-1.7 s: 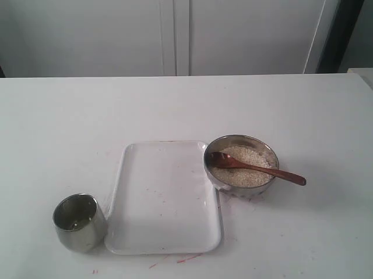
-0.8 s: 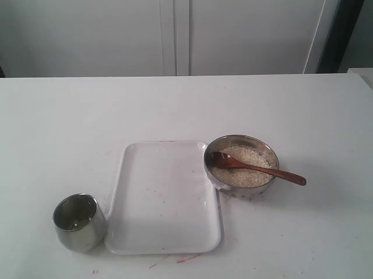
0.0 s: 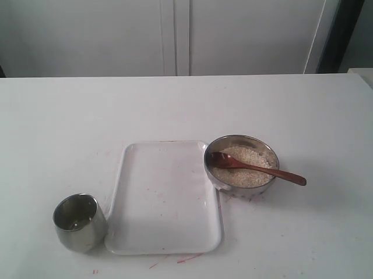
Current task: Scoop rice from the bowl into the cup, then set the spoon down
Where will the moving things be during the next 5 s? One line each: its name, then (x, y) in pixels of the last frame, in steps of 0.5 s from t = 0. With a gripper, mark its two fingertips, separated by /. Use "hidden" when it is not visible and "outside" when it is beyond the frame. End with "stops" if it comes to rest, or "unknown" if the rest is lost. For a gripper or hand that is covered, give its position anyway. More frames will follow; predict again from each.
brown wooden spoon: (255, 168) (255, 168) (255, 168) (255, 168) (255, 168) (255, 168) (255, 168) (255, 168) (255, 168) (256, 169) (267, 144)
robot's right gripper: outside (315, 114)/(315, 114) (295, 132)/(296, 132) (298, 157)/(307, 130) (298, 196)/(301, 162) (287, 198)/(292, 171) (282, 191)/(288, 166) (284, 197)/(290, 174) (282, 201)/(288, 181) (286, 193)/(289, 185) (302, 187)/(311, 182)

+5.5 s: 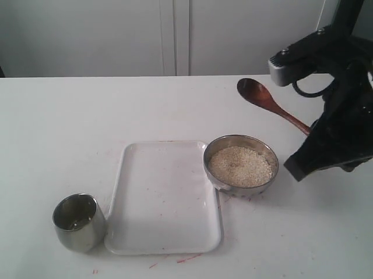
brown wooden spoon: (280, 112) hidden hidden hidden hidden hidden (260, 170) (262, 169) (257, 168) (260, 159) (233, 157)
robot's right gripper: (315, 162)/(326, 154) (325, 149)/(328, 137) (314, 141)/(313, 130) (322, 151)/(321, 140) (321, 158)/(319, 148) (304, 176)/(305, 166) (299, 191)/(302, 181) (295, 193)/(301, 185) (287, 200)/(293, 192) (294, 186)/(300, 178) (285, 195)/(291, 185)

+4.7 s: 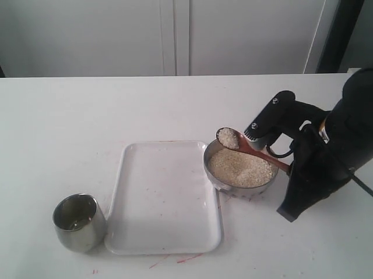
brown wooden spoon: (262, 155) (214, 158) (166, 184) (117, 210) (115, 196) (117, 209) hidden hidden hidden hidden hidden
robot's right gripper: (298, 190)/(304, 181) (254, 193)/(260, 182) (192, 226)/(200, 211) (165, 231)/(170, 216) (167, 210)/(170, 196) (168, 205)/(170, 192) (166, 193)/(166, 181) (161, 190)/(162, 177) (165, 187)/(165, 175) (166, 186)/(165, 174) (166, 182)/(164, 170)

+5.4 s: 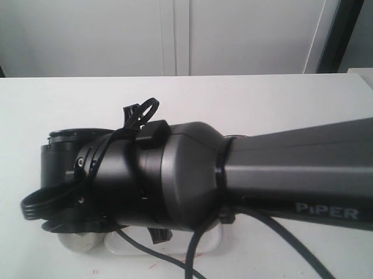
brown wooden spoon: hidden hidden hidden hidden hidden hidden hidden hidden (174, 163) (170, 173) (166, 184)
robot's right gripper: (166, 175)/(163, 163) (166, 169)/(163, 158) (160, 160)/(155, 149) (155, 144)/(149, 134) (155, 145)/(150, 134) (159, 163)/(165, 151) (183, 210)/(196, 202) (181, 199)/(194, 196) (171, 188)/(182, 187) (164, 207)/(174, 206) (164, 214)/(174, 213)

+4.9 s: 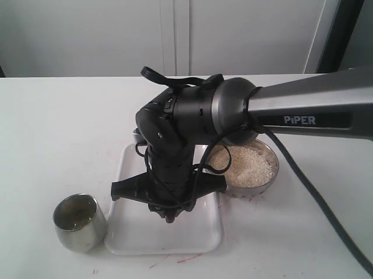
brown wooden spoon: (167, 181) (161, 195) (165, 189) (161, 200) stops
robot's right gripper: (164, 212)/(174, 212) (156, 228)/(167, 228) (163, 220)/(173, 220) (154, 215)/(172, 215) (151, 203)/(168, 200) (205, 198)/(206, 198) (274, 242)/(274, 242) (278, 249)/(278, 249) (256, 206)/(256, 206) (255, 133)/(255, 133) (345, 157)/(345, 157)

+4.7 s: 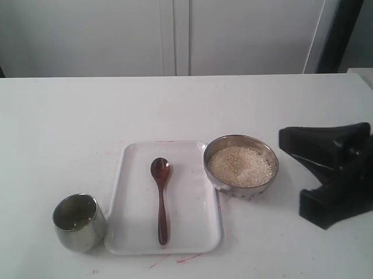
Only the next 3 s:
robot's right gripper: (287, 139)/(287, 139) outside outside outside stops

